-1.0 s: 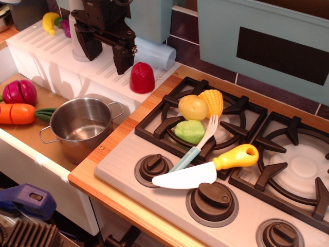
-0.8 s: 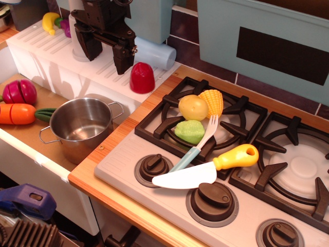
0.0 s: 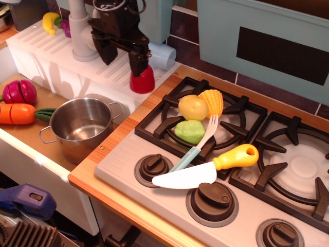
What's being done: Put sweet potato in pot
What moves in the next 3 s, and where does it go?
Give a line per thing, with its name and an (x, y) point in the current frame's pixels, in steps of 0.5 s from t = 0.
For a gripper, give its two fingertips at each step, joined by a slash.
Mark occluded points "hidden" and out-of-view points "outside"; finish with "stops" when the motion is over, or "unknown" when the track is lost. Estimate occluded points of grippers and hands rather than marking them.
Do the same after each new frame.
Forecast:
red toy sweet potato: (142, 79) (142, 79) (145, 80) (146, 77) (139, 75) (99, 78) (80, 81)
black robot gripper: (108, 64)/(136, 77) (123, 67)/(151, 77) (130, 82)/(157, 92) (131, 82)/(156, 91) (124, 79)/(149, 89) (84, 80)/(109, 93) (66, 83)/(90, 96)

